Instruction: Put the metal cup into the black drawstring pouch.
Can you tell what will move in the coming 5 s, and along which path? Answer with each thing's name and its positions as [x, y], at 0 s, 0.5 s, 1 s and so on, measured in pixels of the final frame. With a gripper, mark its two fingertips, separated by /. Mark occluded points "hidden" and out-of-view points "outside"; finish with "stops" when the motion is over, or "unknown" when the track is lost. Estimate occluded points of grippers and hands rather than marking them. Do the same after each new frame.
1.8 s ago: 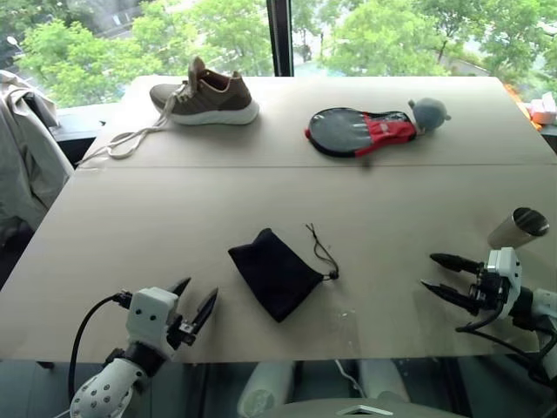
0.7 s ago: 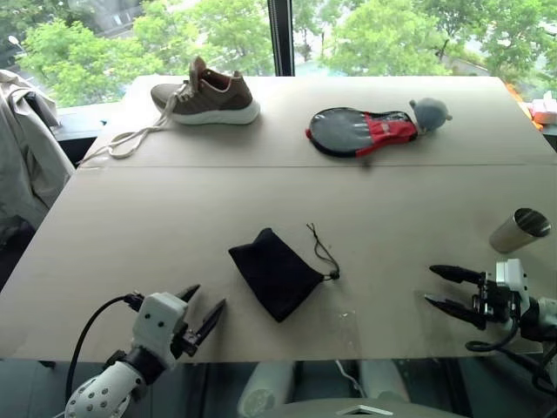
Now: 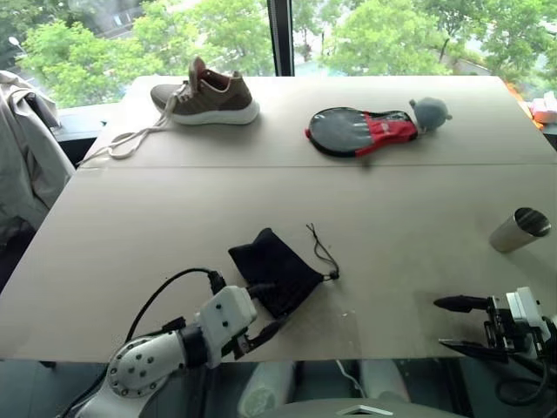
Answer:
black drawstring pouch: [275, 273] [275, 273] [275, 278] [275, 276] [274, 273] [265, 252] [262, 237] [259, 227] [272, 206] [296, 181] [300, 172]
left gripper: [274, 285]/[289, 318] [265, 280]/[286, 305] [265, 286]/[290, 308] [270, 286]/[293, 309] [274, 286]/[296, 309] [259, 272]/[274, 290] [250, 265]/[257, 272] [242, 254]/[246, 257] [253, 212]/[258, 216] [276, 175]/[280, 178] [280, 161]/[285, 163]
right gripper: [433, 302]/[438, 341] [436, 293]/[439, 331] [438, 286]/[441, 324] [443, 286]/[446, 324] [447, 286]/[452, 325] [446, 281]/[449, 320] [441, 274]/[444, 313] [437, 266]/[439, 305] [478, 192]/[457, 216] [517, 184]/[490, 205] [521, 212]/[503, 240]

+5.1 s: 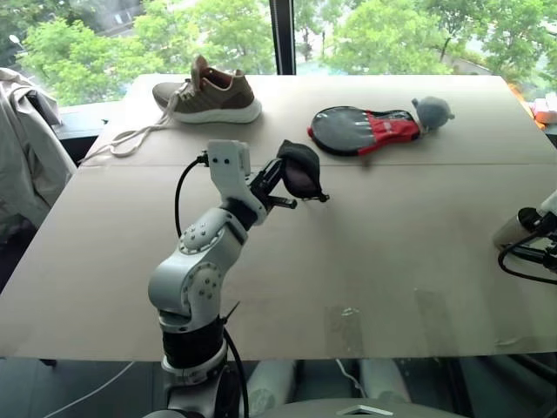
black drawstring pouch: [300, 171] [293, 170] [290, 172] [293, 175] [297, 179] [302, 173] [306, 173] [308, 184] [281, 149] [272, 129] [279, 119]
metal cup: [520, 230] [494, 215] [346, 185] [336, 182] [327, 179] hidden hidden hidden hidden hidden hidden
left gripper: [280, 159]/[285, 161] [273, 154]/[278, 158] [284, 152]/[288, 156] [295, 158]/[300, 162] [307, 165]/[312, 168] [310, 167]/[314, 171] [308, 170]/[312, 174] [289, 165]/[293, 169] [274, 118]/[278, 121] [263, 93]/[267, 95] [255, 81]/[260, 83]
right gripper: [520, 218]/[505, 247] [492, 203]/[478, 221] [341, 182]/[330, 193] [327, 178]/[317, 189] [313, 173]/[305, 185] [309, 171]/[301, 184] [307, 171]/[299, 185] [314, 193]/[308, 217] [344, 189]/[336, 210] [333, 169]/[323, 182] [321, 154]/[308, 163]

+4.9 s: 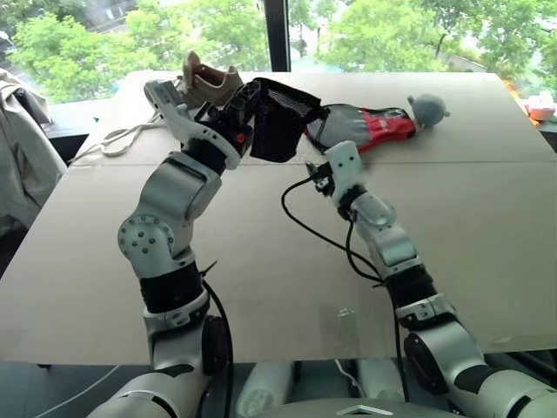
black drawstring pouch: [280, 119] [273, 119] [265, 118] [269, 121] [269, 120] [270, 119] [271, 118] [272, 156] [317, 154] [315, 158] [302, 167]
left gripper: [256, 81]/[260, 84] [253, 79]/[258, 81] [251, 77]/[255, 79] [249, 80]/[253, 83] [249, 80]/[253, 83] [249, 79]/[254, 82] [250, 78]/[254, 81] [241, 84]/[245, 86] [260, 78]/[264, 80] [288, 90]/[310, 95] [304, 104]/[330, 110]
right gripper: [319, 154]/[306, 163] [329, 154]/[315, 162] [339, 153]/[324, 161] [319, 152]/[306, 165] [302, 158]/[290, 175] [302, 160]/[294, 172] [312, 158]/[307, 163] [339, 119]/[336, 123] [344, 45]/[339, 53] [330, 14]/[324, 24] [322, 22]/[316, 31]

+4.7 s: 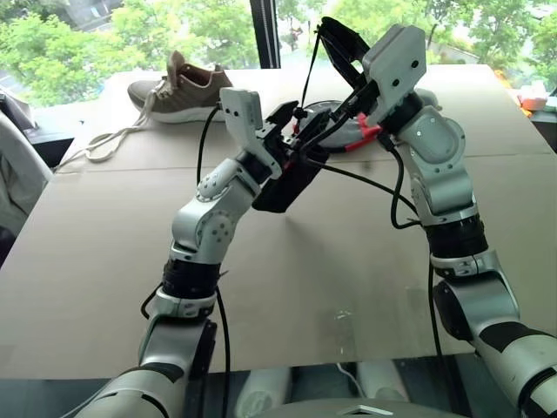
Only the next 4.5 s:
black drawstring pouch: [293, 171] [309, 165] [324, 159] [319, 162] [316, 164] [314, 170] [304, 177] [286, 190] [293, 209] [295, 205]
left gripper: [297, 101]/[331, 109] [309, 105]/[329, 111] [320, 110]/[327, 114] [315, 109]/[328, 115] [318, 112]/[329, 119] [321, 121]/[329, 127] [313, 133]/[321, 139] [284, 159]/[299, 169] [256, 222]/[278, 236] [218, 257]/[240, 268]
right gripper: [325, 17]/[319, 27] [321, 24]/[315, 34] [317, 31]/[312, 41] [314, 28]/[309, 38] [314, 27]/[308, 38] [340, 17]/[335, 24] [387, 0]/[382, 0] [380, 57]/[368, 64] [395, 172]/[374, 190] [399, 213]/[384, 234]

